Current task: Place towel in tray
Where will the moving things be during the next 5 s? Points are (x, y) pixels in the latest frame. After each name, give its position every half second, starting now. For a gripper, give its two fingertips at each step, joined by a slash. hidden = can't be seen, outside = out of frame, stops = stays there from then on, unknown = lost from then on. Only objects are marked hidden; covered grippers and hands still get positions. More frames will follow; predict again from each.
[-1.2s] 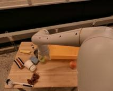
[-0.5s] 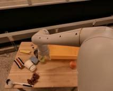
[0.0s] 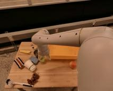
robot's right gripper: (39, 60)/(50, 58) (39, 60)/(50, 58) (39, 60)/(50, 58) (39, 60)/(50, 58) (38, 57)/(49, 55) (32, 48)/(43, 46) (31, 43)/(40, 41) (33, 48)/(42, 46) (33, 48)/(41, 46) (34, 48)/(43, 46) (36, 49)/(43, 49)

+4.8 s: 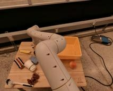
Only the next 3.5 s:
blue-gray crumpled towel: hidden hidden hidden (40, 48) (40, 44) (47, 44) (53, 44) (56, 41)
robot's right gripper: (35, 49)/(43, 48) (39, 49)/(41, 49) (39, 48)/(40, 48) (38, 44)/(38, 44) (36, 40)/(37, 40) (43, 38)/(44, 38) (51, 38)/(54, 38) (49, 35)/(60, 38)

